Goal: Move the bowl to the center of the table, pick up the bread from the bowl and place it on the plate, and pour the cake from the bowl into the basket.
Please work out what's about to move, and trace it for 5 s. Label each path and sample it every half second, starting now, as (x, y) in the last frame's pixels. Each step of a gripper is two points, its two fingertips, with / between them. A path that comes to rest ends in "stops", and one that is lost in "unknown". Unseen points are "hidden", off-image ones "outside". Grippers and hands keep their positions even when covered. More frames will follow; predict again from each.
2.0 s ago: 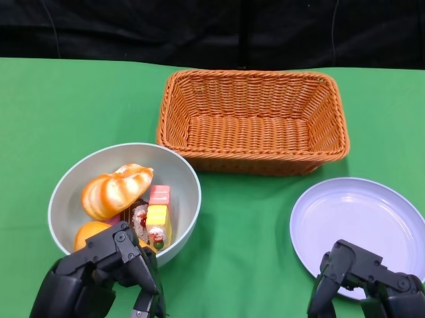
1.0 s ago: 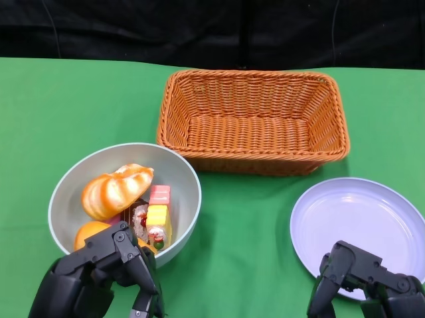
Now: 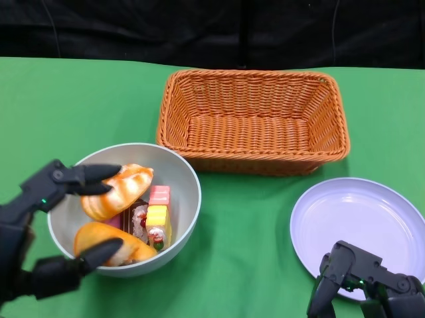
pale blue bowl: (125, 209) (125, 209) (125, 209) (125, 209) (149, 214) (173, 220) (197, 225) (222, 232) (231, 235) stops
striped croissant: (116, 192) (116, 192) (116, 192) (116, 192) (139, 197) (162, 201) (185, 206) (207, 213) (214, 218) (218, 207) (222, 196)
golden croissant: (112, 246) (112, 246) (112, 246) (112, 246) (137, 252) (162, 259) (187, 265) (212, 272) (224, 277) stops
pink striped cake slice: (116, 215) (116, 215) (116, 215) (116, 215) (137, 220) (158, 225) (179, 229) (201, 234) (211, 234) stops
chocolate cake slice: (135, 222) (135, 222) (135, 222) (135, 222) (157, 227) (179, 232) (201, 237) (224, 242) (232, 242) stops
yellow cake slice: (158, 227) (158, 227) (158, 227) (158, 227) (181, 232) (205, 237) (228, 242) (252, 250) (261, 252) stops
salmon-red cake slice: (159, 199) (159, 199) (159, 199) (159, 199) (182, 204) (205, 209) (228, 214) (252, 221) hidden hidden (259, 221)
left gripper: (122, 241)/(122, 168) (82, 215)/(62, 124) (59, 203)/(28, 138) (59, 183)/(46, 171) (83, 188)/(74, 180) (107, 193)/(103, 189) (131, 197)/(131, 197) (161, 212)/(153, 207) (169, 224)/(163, 214) (168, 229)/(162, 210) (168, 234)/(161, 207)
right gripper: (325, 311)/(310, 315) (325, 311)/(310, 315) (326, 313)/(311, 317) (327, 314)/(311, 317) (304, 303)/(290, 280) (282, 292)/(270, 241) (260, 282)/(250, 203) (226, 258)/(211, 187) (230, 250)/(208, 188) (235, 239)/(213, 189) (239, 228)/(219, 191)

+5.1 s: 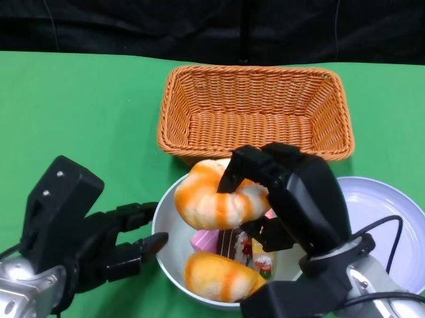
striped croissant: (222, 194) (263, 206) (347, 203) (348, 219) (349, 235) (351, 252) (353, 258) stops
left gripper: (167, 235)/(161, 206) (153, 220)/(149, 182) (153, 223)/(142, 168) (156, 227)/(148, 173) (156, 229)/(149, 174) (155, 230)/(148, 176) (155, 231)/(148, 176) (155, 231)/(149, 177) (157, 230)/(151, 177) (159, 230)/(152, 177) (161, 228)/(153, 175)
right gripper: (240, 225)/(220, 191) (282, 235)/(261, 195) (362, 233)/(344, 195) (361, 252)/(343, 195) (358, 266)/(348, 194) (354, 280)/(355, 193) (336, 282)/(335, 197) (282, 274)/(277, 176) (247, 287)/(232, 197) (217, 305)/(191, 227) (211, 302)/(189, 249)

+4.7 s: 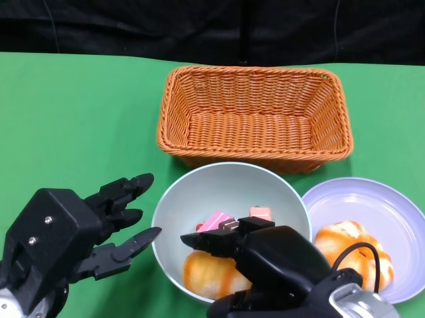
golden croissant: (224, 277) (232, 275) (238, 266) (238, 244) (255, 222) (302, 191) (347, 187) (369, 208) (364, 214) (348, 209) (341, 207)
pink striped cake slice: (211, 234) (211, 229) (211, 224) (207, 228) (206, 234) stops
chocolate cake slice: (232, 242) (234, 236) (236, 226) hidden (230, 238) stops
salmon-red cake slice: (259, 221) (265, 221) (269, 220) (258, 218) hidden (258, 218) stops
left gripper: (161, 229)/(153, 176) (161, 228)/(152, 175) (160, 227)/(151, 174) (160, 227)/(151, 174) (160, 226)/(151, 174) (160, 226)/(151, 174) (159, 227)/(151, 175) (160, 227)/(151, 175) (160, 227)/(152, 175) (160, 227)/(152, 174) (153, 240)/(160, 174)
right gripper: (207, 312)/(181, 238) (213, 295)/(194, 257) (218, 274)/(206, 264) (230, 243)/(218, 232) (261, 213)/(252, 201) (309, 185)/(301, 175) (339, 190)/(327, 186) (351, 215)/(337, 208) (351, 235)/(339, 201) (344, 252)/(337, 182) (338, 257)/(339, 174)

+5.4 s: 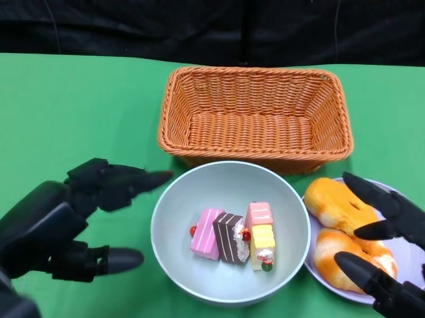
pale blue bowl: (230, 234) (230, 234) (230, 234) (228, 225) (225, 211) (233, 167) (253, 113) (242, 84) (207, 87) (195, 86) (215, 77)
pink striped cake slice: (206, 234) (206, 234) (206, 234) (204, 228) (203, 218) (207, 198) hidden hidden hidden hidden hidden
chocolate cake slice: (230, 238) (230, 238) (230, 238) (229, 231) (228, 219) (231, 190) hidden hidden hidden hidden hidden
yellow cake slice: (262, 247) (262, 247) (262, 247) (261, 238) (262, 220) (265, 177) hidden hidden hidden hidden hidden
salmon-red cake slice: (258, 218) (258, 218) (258, 218) (256, 207) (254, 190) (251, 153) hidden hidden hidden hidden hidden
left gripper: (143, 258)/(173, 174) (144, 308)/(207, 256) (168, 290)/(213, 269) (175, 281)/(203, 266) (179, 272)/(195, 255) (194, 239)/(209, 185) (226, 179)/(216, 103) (235, 129)/(197, 83) (195, 105)/(167, 94) (166, 96)/(157, 106) (172, 94)/(170, 106)
right gripper: (335, 256)/(343, 174) (355, 246)/(358, 194) (359, 251)/(362, 209) (356, 256)/(360, 215) (351, 261)/(353, 220) (330, 274)/(325, 234) (320, 285)/(313, 248) (315, 290)/(309, 254) (312, 293)/(305, 259) (309, 295)/(301, 263) (307, 297)/(299, 265)

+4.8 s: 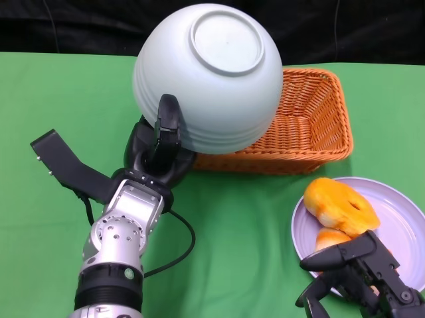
pale blue bowl: (208, 79) (223, 74) (230, 98) (233, 147) (213, 206) (200, 230) stops
left gripper: (168, 95)/(166, 109) (177, 93)/(175, 103) (192, 133)/(175, 105) (196, 206)/(192, 134) (167, 263)/(202, 221) (157, 295)/(196, 273) (146, 317)/(211, 278) (153, 313)/(227, 226) (190, 263)/(214, 210) (174, 269)/(197, 261) (157, 275)/(179, 313)
right gripper: (307, 297)/(299, 264) (307, 297)/(299, 265) (308, 296)/(300, 264) (312, 290)/(305, 258) (313, 289)/(306, 256) (313, 289)/(307, 255) (311, 290)/(305, 252) (305, 290)/(297, 249) (294, 288)/(287, 246) (298, 285)/(287, 269) (302, 282)/(287, 291)

